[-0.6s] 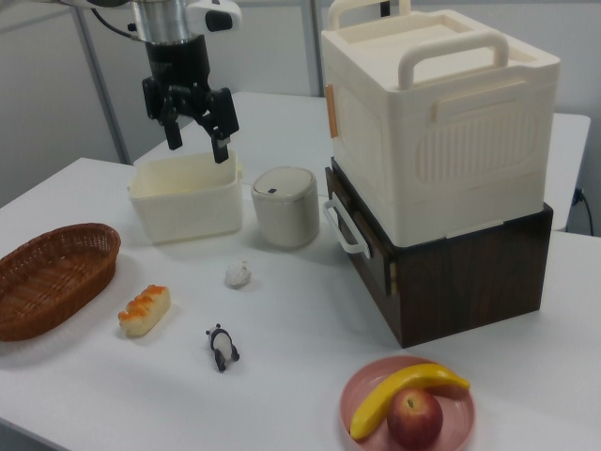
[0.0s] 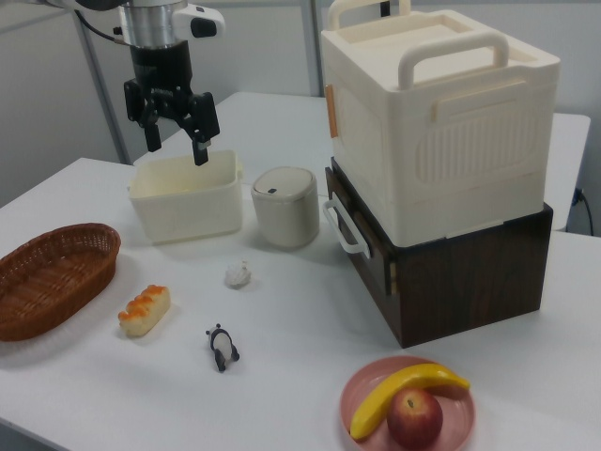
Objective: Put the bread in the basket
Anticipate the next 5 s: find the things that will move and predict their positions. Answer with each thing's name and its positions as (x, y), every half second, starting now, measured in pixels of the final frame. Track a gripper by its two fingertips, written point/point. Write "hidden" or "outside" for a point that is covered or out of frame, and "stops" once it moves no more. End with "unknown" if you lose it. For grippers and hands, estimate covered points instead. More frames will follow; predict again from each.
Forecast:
golden bread roll: (145, 311) (145, 311) (145, 311) (145, 311) (145, 311) (145, 311) (145, 311) (145, 311) (139, 305) (102, 266) (71, 240)
black robot gripper: (155, 149)/(201, 163) (148, 167)/(192, 181) (141, 185)/(182, 199) (133, 206)/(173, 219) (123, 242)/(162, 254) (115, 273)/(154, 283) (116, 289)/(156, 299) (128, 296)/(152, 303) (134, 296)/(143, 300) (95, 257)/(105, 261) (61, 226)/(74, 231)

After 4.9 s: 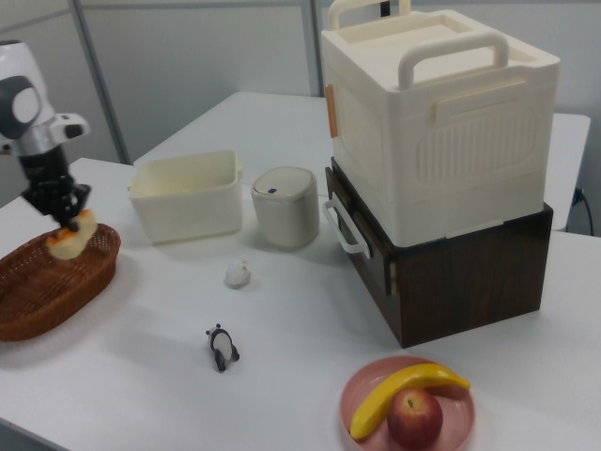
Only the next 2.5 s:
golden bread roll: (72, 236) (67, 254) (62, 272) (57, 287) stops
black robot gripper: (65, 226)/(75, 231) (49, 226)/(71, 229) (33, 225)/(66, 226) (34, 216)/(76, 217) (104, 173)/(145, 180) (142, 171)/(183, 181)

